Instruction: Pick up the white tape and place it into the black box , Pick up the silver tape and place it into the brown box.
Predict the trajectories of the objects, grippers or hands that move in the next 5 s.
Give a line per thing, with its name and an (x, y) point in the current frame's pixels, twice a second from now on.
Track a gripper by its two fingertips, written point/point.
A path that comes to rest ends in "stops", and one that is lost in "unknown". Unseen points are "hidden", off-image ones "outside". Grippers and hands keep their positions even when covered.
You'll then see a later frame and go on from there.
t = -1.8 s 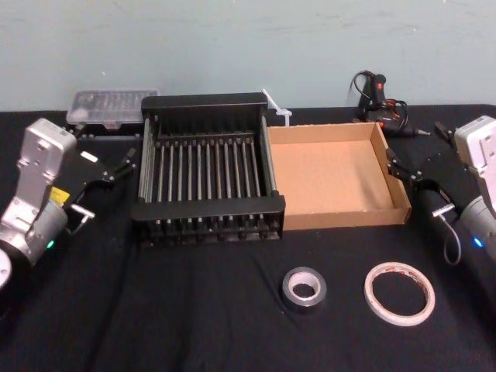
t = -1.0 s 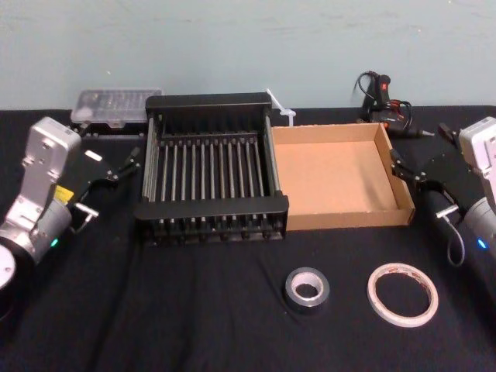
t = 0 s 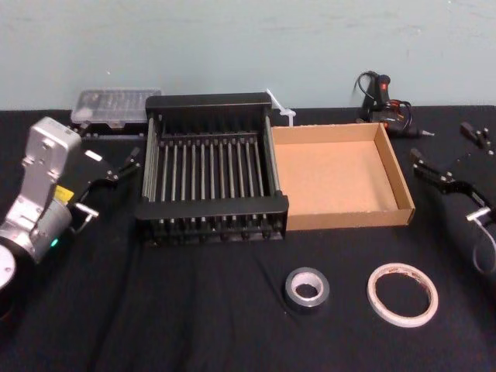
robot's right gripper: (416, 150)/(463, 128) (432, 180)/(479, 158) (426, 231)/(469, 208) (414, 257)/(453, 235) (407, 270)/(444, 248) (403, 278)/(440, 255) (402, 283)/(438, 260) (402, 284)/(438, 262) (403, 284)/(439, 262) (403, 284)/(439, 262) (406, 281)/(434, 264)

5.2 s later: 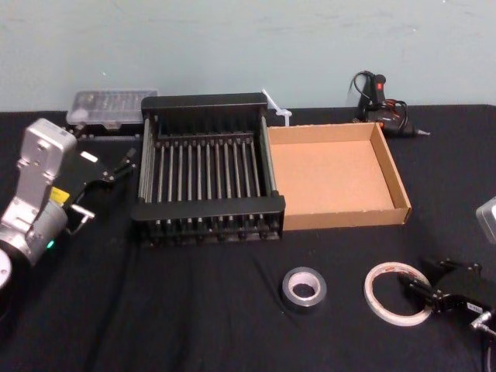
white tape roll: (401, 295) (402, 294) (405, 290) (407, 263) (406, 217) (367, 183) (323, 168) (285, 157) (258, 150) (241, 146) (242, 151)
robot's right gripper: (410, 279)/(431, 266) (420, 275)/(425, 272) (421, 274)/(425, 272) (427, 244)/(432, 242) (425, 200)/(430, 198) (387, 165)/(392, 163) (341, 148)/(345, 145) (299, 136)/(303, 132) (276, 129)/(280, 126) (261, 125)/(264, 122) (261, 125)/(266, 121)

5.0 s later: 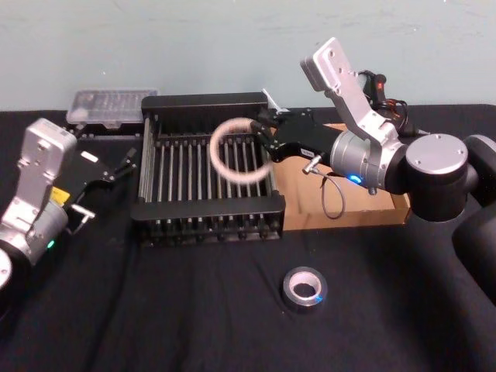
white tape roll: (242, 151) (235, 190) stops
robot's right gripper: (261, 125)/(266, 121) (252, 130)/(271, 114) (246, 137)/(279, 109) (255, 134)/(289, 106) (298, 145)/(333, 118) (326, 205)/(359, 177) (324, 251)/(354, 221) (315, 273)/(343, 242) (308, 280)/(336, 250) (305, 284)/(332, 253) (303, 286)/(330, 255)

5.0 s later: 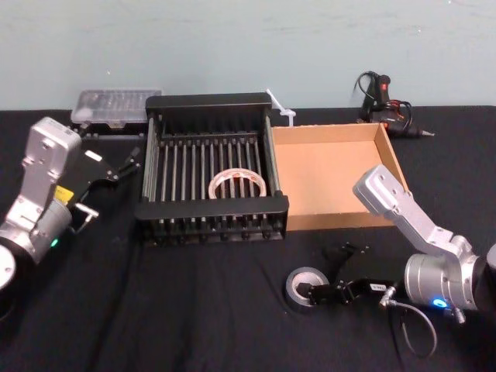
silver tape roll: (305, 290) (305, 290) (305, 290) (309, 288) (314, 279) (325, 235) (340, 184) (348, 170) (349, 172) (346, 182) (346, 187)
robot's right gripper: (303, 286)/(330, 255) (304, 286)/(331, 255) (308, 280)/(325, 260) (316, 273)/(321, 267) (316, 269)/(321, 264) (333, 224)/(338, 220) (352, 173)/(359, 169) (361, 161)/(368, 158) (365, 159)/(372, 156) (358, 160)/(374, 154) (348, 164)/(383, 151)

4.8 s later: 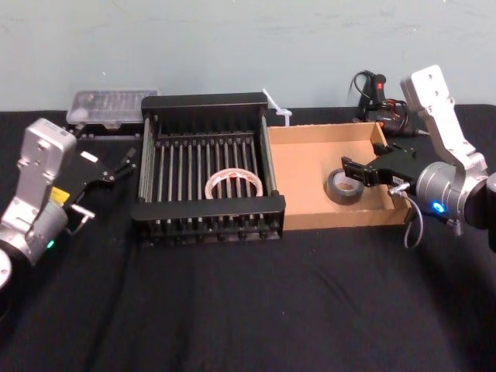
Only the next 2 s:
robot's right gripper: (352, 163)/(379, 152) (346, 165)/(385, 150) (357, 151)/(399, 135) (390, 142)/(437, 125) (402, 155)/(450, 139)

